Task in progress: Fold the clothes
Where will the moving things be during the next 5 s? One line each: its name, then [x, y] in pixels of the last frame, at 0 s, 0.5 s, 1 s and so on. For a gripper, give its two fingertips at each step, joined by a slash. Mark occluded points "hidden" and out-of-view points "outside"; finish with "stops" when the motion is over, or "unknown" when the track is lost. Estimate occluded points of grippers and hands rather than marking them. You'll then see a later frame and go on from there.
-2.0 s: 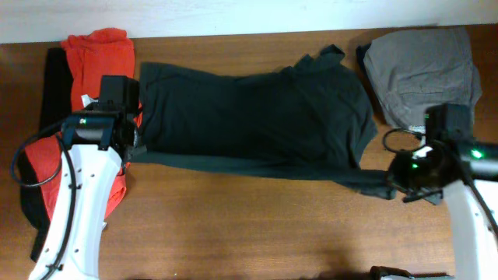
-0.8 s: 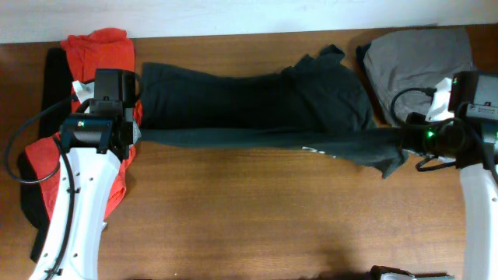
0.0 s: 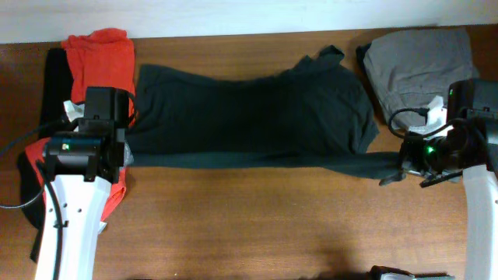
robot's left gripper: [90, 160]/[90, 160] [92, 148]/[92, 148] [110, 122]/[110, 122] [114, 114]/[114, 114] [122, 111]/[122, 111] [115, 111]/[136, 102] [106, 93]/[144, 88] [112, 34]/[154, 35] [123, 58]/[158, 59] [134, 72]/[163, 73] [137, 70]/[163, 71]
robot's right gripper: [405, 161]/[405, 161] [404, 150]/[405, 150] [394, 127]/[394, 127] [379, 118]/[379, 118] [367, 116]/[367, 116] [359, 106]/[373, 109] [364, 87]/[386, 92] [356, 55]/[383, 54] [335, 62]/[361, 59] [329, 66]/[355, 62] [329, 69]/[355, 65]

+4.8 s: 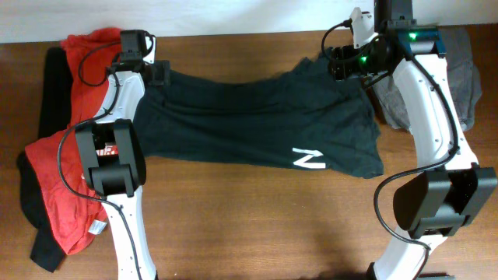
robot's left gripper: [134, 68]/[162, 69] [142, 71]/[162, 71] [155, 69]/[157, 69] [154, 78]/[154, 78] [159, 65]/[159, 65] [169, 64]/[169, 64] [169, 64]/[169, 64] [167, 60]/[167, 60] [153, 39]/[153, 39] [147, 70]/[147, 70] [148, 78]/[148, 78]
robot's right gripper: [329, 68]/[355, 64] [329, 71]/[355, 67] [329, 70]/[355, 67] [329, 54]/[355, 50] [318, 50]/[341, 48] [320, 55]/[343, 58] [326, 51]/[343, 55] [335, 59]/[335, 59] [350, 55]/[350, 55] [366, 83]/[366, 84] [377, 112]/[377, 112]

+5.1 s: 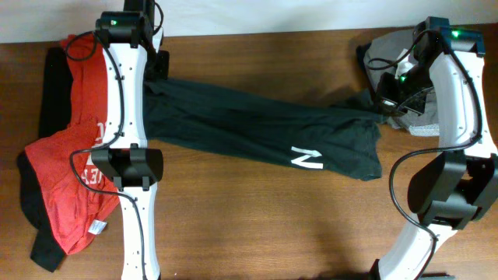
robot's left gripper: [150, 78]/[150, 78] [151, 111]/[151, 111] [151, 116]/[151, 116] [154, 133]/[154, 133] [134, 129]/[161, 132] [119, 101]/[157, 105] [121, 95]/[155, 101] [132, 103]/[160, 109] [135, 103]/[159, 109] [138, 114]/[161, 120] [152, 115]/[160, 117]
robot's right gripper: [377, 113]/[378, 113] [377, 120]/[377, 121] [367, 148]/[367, 148] [369, 154]/[369, 155] [370, 166]/[376, 168] [383, 123]/[394, 126] [351, 109]/[365, 109] [344, 109]/[358, 109] stops

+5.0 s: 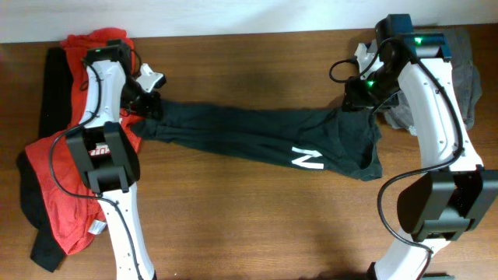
black garment: [48, 159] [49, 159] [49, 159] [49, 159] [49, 159] [49, 159] [42, 162] stops
robot's left gripper: [152, 115]/[160, 117] [160, 115]/[163, 115] [154, 110]/[167, 112] [117, 105]/[125, 105] [126, 111]/[126, 111] [133, 122]/[133, 122] [88, 131]/[90, 131] [77, 124]/[82, 123] [93, 86]/[114, 82] [142, 109]/[159, 109] [138, 112]/[155, 112]

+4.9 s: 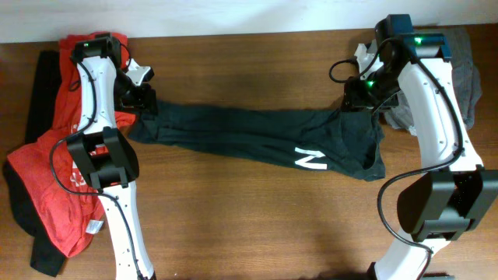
dark green T-shirt with white lettering: [264, 137] [264, 137] [264, 137] [263, 137] [246, 131] [241, 128] [250, 129] [259, 130] [267, 133] [272, 135] [271, 134]
robot's left gripper: [138, 112]/[156, 112] [138, 113]/[155, 113] [146, 121]/[150, 121] [150, 120]/[152, 120] [139, 100]/[141, 100] [115, 93]/[117, 93] [134, 91]/[136, 91] [199, 86]/[201, 87] [237, 95]/[239, 96] [240, 92]/[269, 108] [218, 105]/[245, 118]
robot's right gripper: [343, 109]/[358, 109] [343, 109]/[358, 109] [343, 109]/[358, 109] [345, 109]/[356, 109] [338, 118]/[338, 118] [335, 136]/[335, 136] [330, 138]/[330, 138] [330, 138]/[330, 138] [330, 138]/[330, 138] [330, 139]/[330, 139] [329, 142]/[335, 143]

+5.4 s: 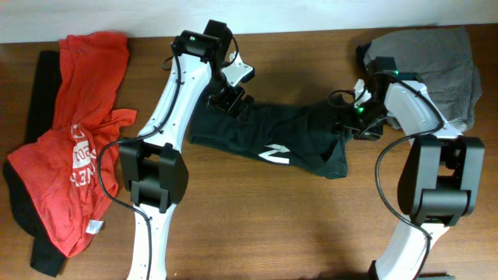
dark green T-shirt with white lettering: [271, 134] [271, 134] [281, 135] [305, 138] [291, 128] [273, 127] [257, 128] [255, 126] [254, 124] [254, 124] [248, 128]
robot's left gripper: [217, 103]/[245, 118] [190, 99]/[220, 110] [154, 87]/[188, 94] [143, 87]/[178, 96] [142, 84]/[178, 93] [144, 81]/[179, 90] [146, 79]/[181, 87] [146, 79]/[181, 87] [146, 79]/[181, 87] [143, 71]/[178, 80] [107, 68]/[145, 71]
robot's right gripper: [333, 132]/[354, 137] [331, 136]/[352, 141] [332, 141]/[333, 141] [372, 145]/[372, 146] [346, 109]/[346, 110] [271, 98]/[271, 98] [230, 109]/[231, 109] [214, 116]/[245, 106] [250, 113]/[273, 107] [260, 114]/[260, 114] [217, 145]/[218, 145]

